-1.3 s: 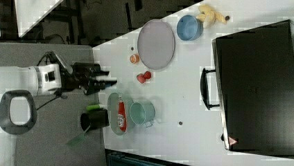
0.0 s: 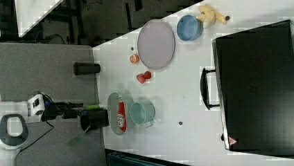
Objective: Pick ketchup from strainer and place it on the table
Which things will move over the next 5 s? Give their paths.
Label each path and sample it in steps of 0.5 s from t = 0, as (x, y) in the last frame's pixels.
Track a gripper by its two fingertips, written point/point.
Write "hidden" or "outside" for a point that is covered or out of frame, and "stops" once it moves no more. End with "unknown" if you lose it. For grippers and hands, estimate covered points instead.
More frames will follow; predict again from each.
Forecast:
red ketchup bottle: (122, 116) (122, 116) (122, 116) (123, 115) (122, 116) (118, 117) (102, 120) (89, 115) (94, 99) (111, 92) (134, 88)
black robot gripper: (87, 113)/(84, 105) (90, 116)/(86, 113) (102, 115)/(97, 115) (116, 114)/(112, 114) (125, 114)/(121, 114) (122, 117)/(117, 117) (106, 121)/(102, 120) (95, 116)/(90, 116) (100, 101)/(94, 100) (118, 93)/(111, 92) (141, 89)/(134, 88)

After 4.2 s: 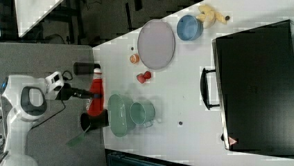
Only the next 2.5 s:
red ketchup bottle: (96, 94) (118, 91) (141, 87) (156, 89) (167, 92) (175, 95)
black robot gripper: (102, 96)/(96, 95) (125, 92)/(119, 91) (149, 88)/(142, 87) (157, 86)/(150, 86) (161, 86)/(153, 86) (164, 85)/(155, 87)

